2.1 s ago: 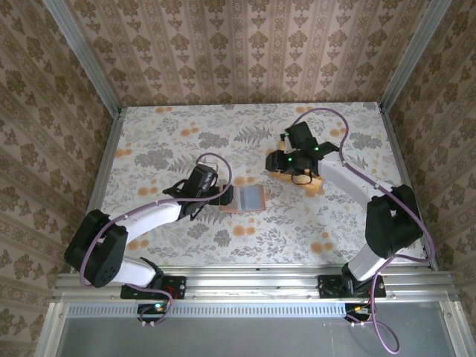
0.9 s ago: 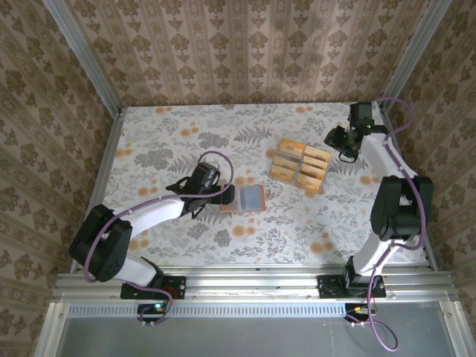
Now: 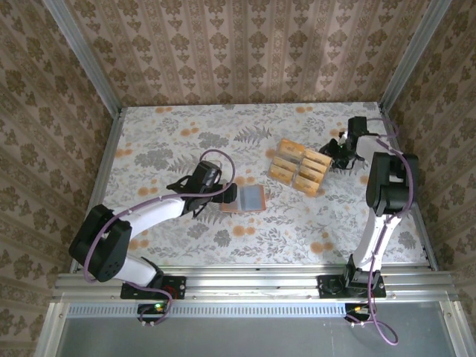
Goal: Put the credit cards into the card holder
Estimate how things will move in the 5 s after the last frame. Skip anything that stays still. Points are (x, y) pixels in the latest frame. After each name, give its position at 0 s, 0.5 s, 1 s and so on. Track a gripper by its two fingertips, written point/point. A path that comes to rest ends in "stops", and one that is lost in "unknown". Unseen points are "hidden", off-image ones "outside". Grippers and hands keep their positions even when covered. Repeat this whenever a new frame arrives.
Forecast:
clear stand with gold cards: (298, 167) (293, 178) (289, 182) stops
gold credit card: (306, 185) (294, 197) (286, 202) stops
robot's right gripper: (319, 156)/(323, 161) (314, 174)/(319, 178) (323, 166)/(331, 172) (295, 167)/(306, 170) (285, 190)/(292, 189) (283, 197)/(289, 195) (282, 197)/(287, 195) (280, 198)/(284, 196) (279, 193)/(286, 190) (282, 197)/(289, 193) (282, 199)/(287, 197)

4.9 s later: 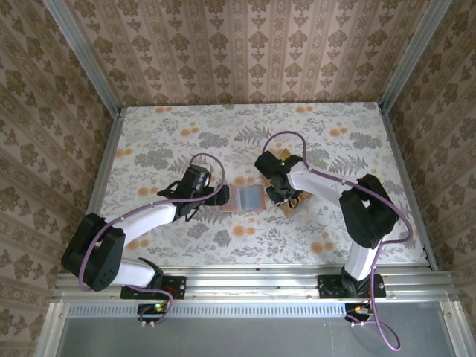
gold credit card: (286, 202) (285, 201) (283, 199) (278, 191) (267, 190) (251, 191) (249, 196) (250, 199) (251, 199) (249, 197) (246, 192)
robot's left gripper: (200, 190)/(224, 191) (200, 190)/(224, 191) (200, 190)/(225, 191) (199, 191)/(223, 192) (195, 189)/(220, 192) (202, 189)/(227, 195) (204, 190)/(228, 197) (207, 192)/(231, 199) (202, 199)/(226, 206) stops
robot's right gripper: (282, 199)/(288, 196) (283, 200)/(285, 199) (281, 199)/(281, 199) (277, 188)/(277, 188) (267, 182)/(267, 182) (253, 188)/(253, 188) (251, 195)/(251, 195) (252, 196)/(252, 196) (255, 197)/(255, 197) (252, 194)/(252, 194) (250, 191)/(250, 191)

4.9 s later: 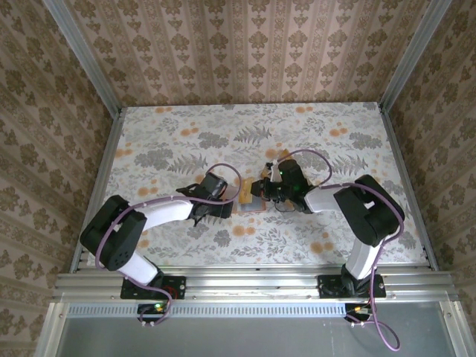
clear stand with gold cards: (289, 182) (290, 182) (291, 181) (291, 181) (291, 181) (291, 181) (291, 181) (291, 181) (292, 182) (300, 182) (308, 183)
gold credit card: (246, 191) (247, 193) (247, 194) (247, 194) (247, 196) (247, 197) (246, 197) (251, 192) (257, 185) (273, 181) (289, 178)
robot's right gripper: (249, 189)/(249, 189) (250, 191)/(250, 191) (251, 192)/(251, 192) (250, 191)/(250, 191) (250, 193)/(250, 193) (250, 196)/(250, 196) (249, 197)/(249, 197) (250, 198)/(250, 198) (259, 182)/(259, 182) (272, 183)/(272, 183) (281, 176)/(281, 176)

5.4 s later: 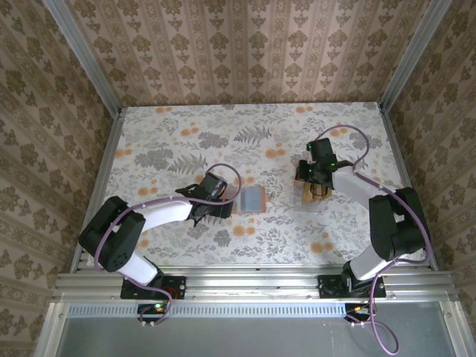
clear stand with gold cards: (315, 183) (329, 183) stops
gold credit card: (300, 176) (300, 171) (268, 182) (249, 194) (247, 197) (247, 197) (246, 198) stops
robot's right gripper: (301, 172)/(301, 172) (310, 168)/(310, 168) (261, 181)/(261, 181) (252, 197)/(252, 197) (251, 195)/(251, 195) (251, 196)/(251, 196) (250, 196)/(250, 196) stops

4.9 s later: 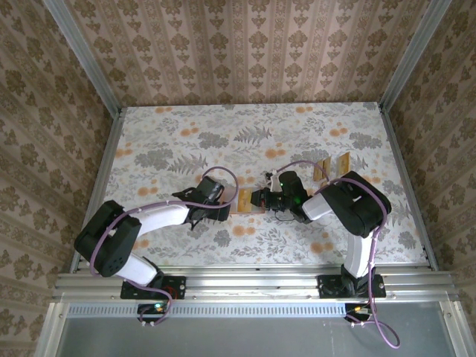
robot's left gripper: (198, 203)/(223, 208) (198, 203)/(223, 208) (199, 202)/(223, 208) (199, 202)/(223, 208) (194, 202)/(219, 206) (191, 201)/(216, 204) (193, 201)/(218, 204) (193, 200)/(218, 203) (193, 200)/(218, 203) (198, 194)/(223, 197) (197, 198)/(222, 202)

